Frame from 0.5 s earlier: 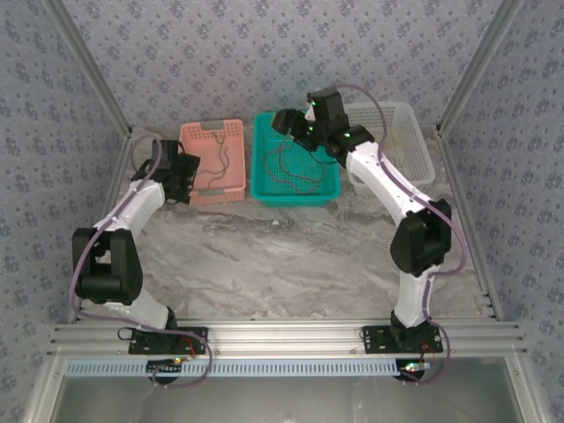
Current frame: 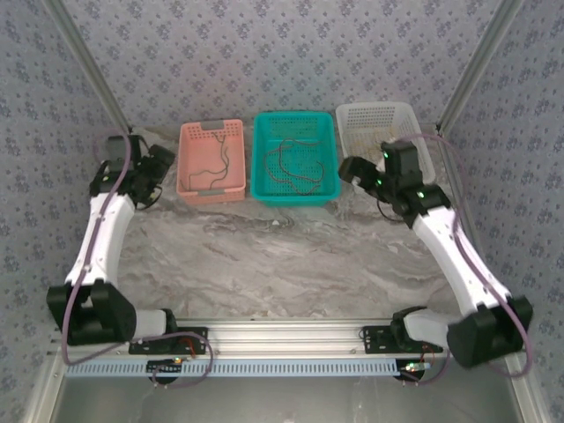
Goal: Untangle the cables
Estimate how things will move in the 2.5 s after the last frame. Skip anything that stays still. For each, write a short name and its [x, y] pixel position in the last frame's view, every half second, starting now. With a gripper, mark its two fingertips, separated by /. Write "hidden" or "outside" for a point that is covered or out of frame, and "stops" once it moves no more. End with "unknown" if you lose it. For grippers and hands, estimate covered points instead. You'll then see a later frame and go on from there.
robot's left gripper: [153, 188]/[168, 159] [130, 237]/[159, 216] [138, 238]/[169, 227] [149, 213]/[178, 205] [155, 207]/[184, 202] [157, 207]/[186, 202]
robot's right gripper: [344, 168]/[371, 182] [393, 225]/[428, 235] [392, 220]/[423, 229] [387, 205]/[417, 211] [379, 199]/[409, 203] [379, 200]/[409, 202]

